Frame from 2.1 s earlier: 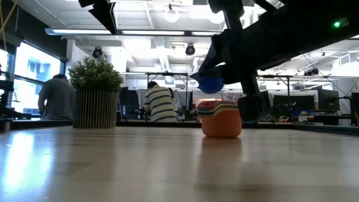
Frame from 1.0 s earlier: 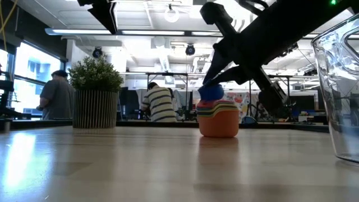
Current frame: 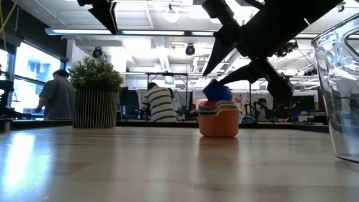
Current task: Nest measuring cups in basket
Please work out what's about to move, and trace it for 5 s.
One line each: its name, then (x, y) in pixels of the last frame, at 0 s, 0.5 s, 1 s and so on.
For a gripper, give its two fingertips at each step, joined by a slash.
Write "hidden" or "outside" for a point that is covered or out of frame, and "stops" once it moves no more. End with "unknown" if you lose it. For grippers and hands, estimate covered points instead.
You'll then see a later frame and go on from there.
small blue measuring cup: (218, 93) (214, 106) stops
robot's left gripper: (117, 33)/(116, 34) (117, 33)/(116, 34) (119, 32)/(118, 34) (113, 30)/(112, 29) (95, 28)/(93, 24) (79, 26)/(76, 20) (82, 17)/(79, 10) (92, 38)/(90, 32) (94, 57)/(92, 52) stops
robot's right gripper: (205, 74)/(212, 85) (209, 82)/(217, 92) (237, 71)/(247, 78) (239, 74)/(250, 79) (229, 64)/(238, 69) (211, 52)/(219, 58) (207, 46)/(214, 53) (206, 46)/(213, 53) (206, 46)/(213, 53) (206, 47)/(213, 54) (204, 52)/(211, 59)

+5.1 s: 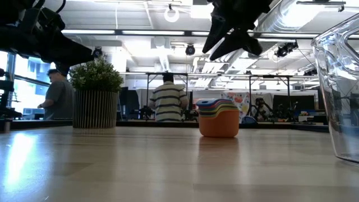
small blue measuring cup: (214, 106) (214, 106) (214, 106) (214, 106) (214, 106) (214, 106) (214, 106) (214, 106) (215, 106) (218, 106) (223, 106)
stack of nested measuring cups with orange outer cup: (218, 118) (218, 118) (218, 118) (218, 118) (218, 118) (218, 118) (218, 118) (218, 118) (219, 118) (222, 118) (228, 118)
robot's right gripper: (204, 53)/(210, 59) (190, 36)/(192, 45) (180, 2)/(179, 8) (186, 16)/(184, 19) (195, 34)/(189, 36) (207, 62)/(197, 63) (230, 80)/(204, 83) (226, 88)/(197, 89) (229, 108)/(200, 108) (226, 119)/(201, 118) (220, 119)/(206, 119)

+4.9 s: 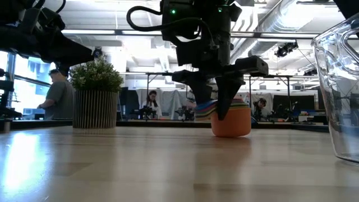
small blue measuring cup: (222, 106) (226, 106) (229, 106) (233, 104) (242, 93) (257, 67) hidden hidden hidden hidden hidden
stack of nested measuring cups with orange outer cup: (227, 118) (232, 117) (236, 117) (240, 115) (249, 104) (265, 78) hidden hidden hidden hidden hidden
robot's right gripper: (220, 119)/(206, 119) (221, 119)/(209, 119) (224, 119)/(212, 119) (226, 119)/(215, 119) (226, 107)/(217, 108) (240, 63)/(234, 69) (273, 15)/(269, 24) outside outside outside outside

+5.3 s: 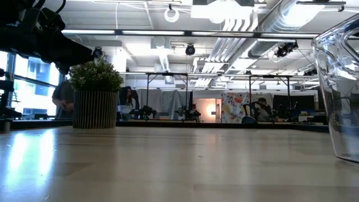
robot's right gripper: outside outside outside outside outside outside outside/(270, 17) (305, 24)/(288, 35) (310, 53)/(291, 65) (307, 57)/(291, 69) (307, 57)/(291, 69)

